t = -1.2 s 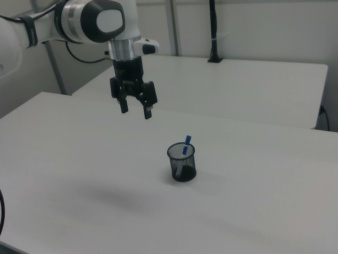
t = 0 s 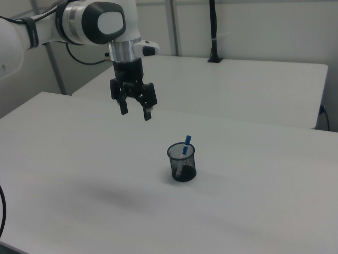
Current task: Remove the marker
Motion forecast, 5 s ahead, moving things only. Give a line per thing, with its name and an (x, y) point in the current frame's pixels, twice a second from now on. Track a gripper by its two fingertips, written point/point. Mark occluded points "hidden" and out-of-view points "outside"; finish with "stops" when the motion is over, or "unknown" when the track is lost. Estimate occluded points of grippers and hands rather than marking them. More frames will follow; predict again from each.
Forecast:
blue and white marker: (183, 157) (183, 157) (183, 157) (183, 157) (183, 157) (184, 155) (184, 153) (183, 152) (154, 147) (126, 142) (113, 152)
gripper: (148, 119)/(127, 114) (150, 121)/(129, 116) (160, 115)/(139, 110) (188, 121)/(167, 115) (203, 140)/(187, 135) (195, 141)/(181, 136) (194, 142)/(185, 140) (192, 135)/(188, 134) (184, 99)/(180, 99) (133, 113)/(129, 112) (122, 141)/(119, 140)

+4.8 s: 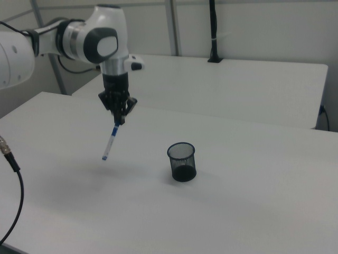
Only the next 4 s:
blue and white marker: (111, 140) (115, 164) (107, 173) (92, 171) (77, 168) (67, 166) stops
gripper: (122, 124)/(119, 123) (123, 151)/(120, 150) (130, 157)/(115, 153) (137, 124)/(116, 118) (138, 112)/(116, 106) (142, 116)/(120, 109) (144, 116)/(122, 110) (146, 117)/(124, 110) (146, 117)/(125, 110)

